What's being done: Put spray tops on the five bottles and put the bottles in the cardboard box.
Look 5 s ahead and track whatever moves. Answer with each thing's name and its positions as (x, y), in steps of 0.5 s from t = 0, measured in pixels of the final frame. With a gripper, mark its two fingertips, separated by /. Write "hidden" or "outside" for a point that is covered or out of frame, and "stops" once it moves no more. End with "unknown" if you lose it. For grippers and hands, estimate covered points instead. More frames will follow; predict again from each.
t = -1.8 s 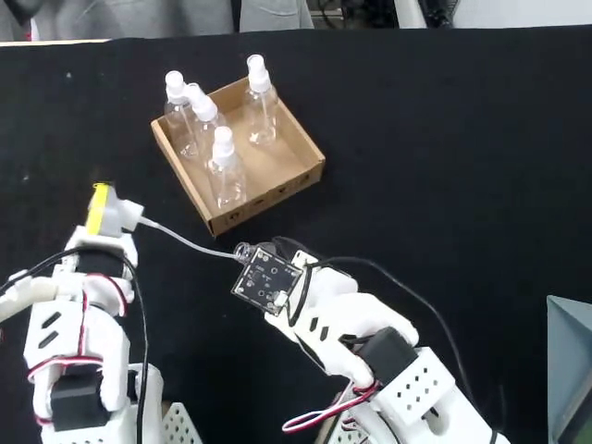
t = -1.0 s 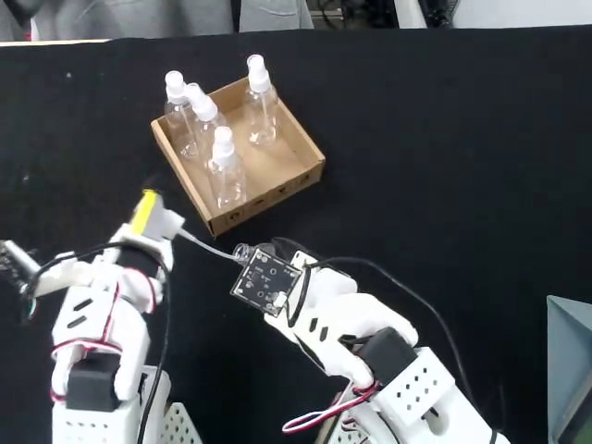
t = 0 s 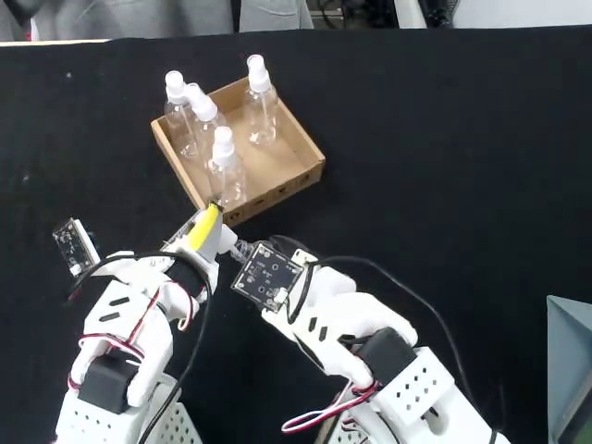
white spray top: (220, 236) (227, 236) (227, 233) (227, 232) (227, 232) (229, 232) (233, 226) (239, 200) (246, 193) (257, 204) (281, 237)
clear plastic bottle: (273, 265) (274, 265) (275, 263) (276, 262) (276, 262) (276, 262) (277, 258) (281, 244) (286, 238) (290, 240) (280, 238)
left gripper: (216, 203)/(204, 214) (228, 207)/(212, 216) (241, 202)/(211, 218) (194, 183)/(162, 212) (196, 185)/(165, 211) (218, 193)/(183, 216) (228, 194)/(193, 214) (226, 189)/(193, 208) (207, 183)/(172, 206) (228, 194)/(192, 212) (265, 217)/(228, 224)
right gripper: (251, 275)/(272, 238) (251, 275)/(272, 237) (251, 273)/(271, 234) (248, 271)/(270, 233) (248, 271)/(270, 233) (248, 271)/(270, 233) (249, 267)/(272, 230) (252, 250)/(283, 213) (256, 242)/(290, 204) (258, 243)/(294, 206) (254, 253)/(290, 212)

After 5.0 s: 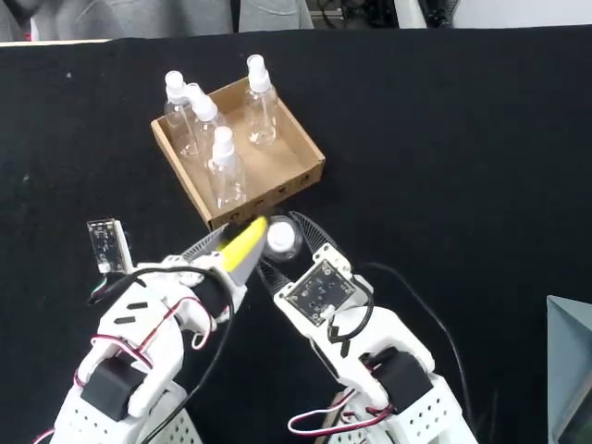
white spray top: (281, 237) (282, 245) (282, 245) (289, 239) (298, 232) (307, 224) (301, 198) (290, 167) (290, 144) (289, 121) (285, 121)
clear plastic bottle: (280, 238) (278, 237) (278, 237) (283, 228) (290, 218) (296, 207) (294, 187) (289, 165) (289, 152) (289, 140) (287, 142)
left gripper: (265, 217)/(228, 224) (262, 216)/(225, 222) (218, 195)/(181, 209) (205, 200)/(169, 214) (199, 210)/(164, 223) (193, 221)/(159, 232) stops
right gripper: (254, 253)/(290, 212) (253, 252)/(288, 213) (253, 251)/(288, 213) (259, 242)/(295, 205) (266, 231)/(304, 196) (272, 220)/(313, 187) (268, 196)/(309, 165) (261, 170)/(302, 140) (263, 153)/(304, 129) (265, 135)/(306, 119) (264, 139)/(304, 123)

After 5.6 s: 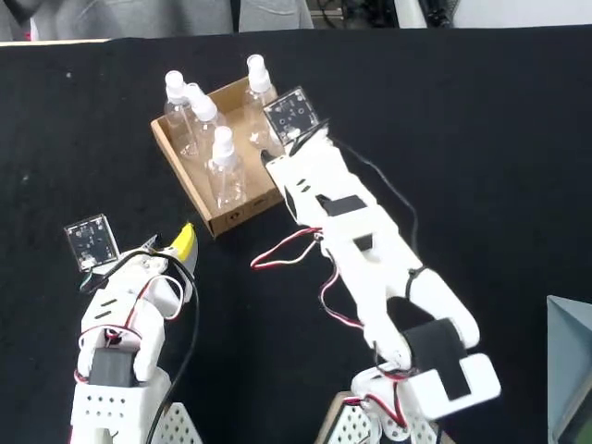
white spray top: (279, 127) (278, 124) (277, 121) (272, 108) (265, 92) (266, 91) (268, 88) (273, 86) (273, 86) (270, 87) (258, 88)
clear plastic bottle: (283, 147) (282, 146) (281, 145) (280, 141) (279, 136) (279, 135) (278, 132) (278, 131) (276, 132) (273, 133) (267, 134)
right gripper: (263, 151)/(302, 132) (261, 150)/(300, 130) (262, 148)/(300, 129) (265, 145)/(299, 128) (269, 143)/(298, 128) (269, 142)/(298, 127) (269, 138)/(297, 124) (268, 139)/(296, 125) (264, 146)/(291, 130) (260, 147)/(289, 131) (260, 141)/(291, 126)

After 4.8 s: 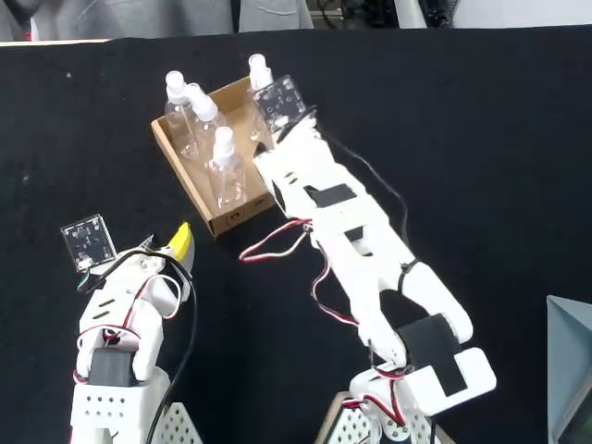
white spray top: (265, 88) (249, 89) (228, 111) (230, 126) stops
clear plastic bottle: (270, 133) (263, 136) (254, 153) (260, 161) stops
left gripper: (188, 222)/(154, 234) (188, 222)/(154, 234) (188, 222)/(154, 234) (188, 222)/(154, 234) (188, 222)/(154, 234) (188, 222)/(154, 234) (188, 222)/(154, 234) (188, 226)/(155, 238) (190, 253)/(157, 263) (193, 293)/(160, 298) (193, 299)/(161, 302)
right gripper: (260, 142)/(290, 127) (259, 140)/(291, 124) (260, 141)/(291, 124) (269, 153)/(296, 139) (278, 176)/(303, 164) (288, 193)/(309, 184) (302, 201)/(318, 195) (311, 248)/(324, 241) (319, 288)/(332, 281) (328, 307)/(340, 301) (328, 307)/(340, 301)

